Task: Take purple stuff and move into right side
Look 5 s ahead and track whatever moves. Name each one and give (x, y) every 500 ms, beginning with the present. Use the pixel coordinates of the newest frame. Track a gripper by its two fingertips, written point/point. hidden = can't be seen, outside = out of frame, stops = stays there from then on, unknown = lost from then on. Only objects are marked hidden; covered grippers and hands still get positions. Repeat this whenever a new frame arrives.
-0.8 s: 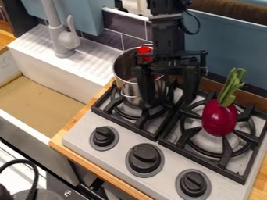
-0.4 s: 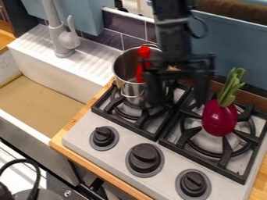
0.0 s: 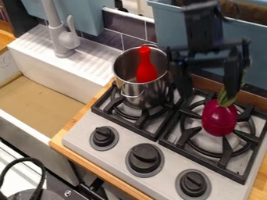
purple toy beet with green leaves: (222, 109) (222, 109) (222, 111) (221, 112) (221, 112) (220, 112) (225, 111) (229, 90) (204, 50) (164, 35) (152, 48)
red plastic bottle: (146, 69) (146, 69) (146, 69) (146, 69) (146, 69) (146, 69) (146, 69) (146, 69) (146, 69) (144, 69) (131, 72)
black robot gripper: (186, 97)/(231, 98) (212, 98)/(261, 102) (226, 106)/(265, 114) (221, 106)/(263, 112) (216, 100)/(245, 102) (217, 98)/(234, 99) (224, 97)/(234, 97) (227, 72)/(238, 73) (199, 28)/(210, 27) (156, 14)/(165, 13) (143, 30)/(152, 28)

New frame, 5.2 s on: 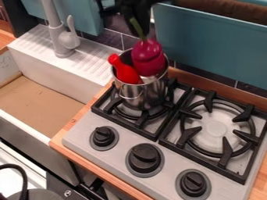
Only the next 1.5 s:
purple toy beet with green leaves: (147, 53) (151, 63) (153, 65) (153, 67)
red plastic bottle: (126, 73) (124, 68) stops
black robot gripper: (138, 37)/(146, 34) (147, 50)/(156, 48) (148, 48)/(165, 43) (142, 39)/(177, 27)

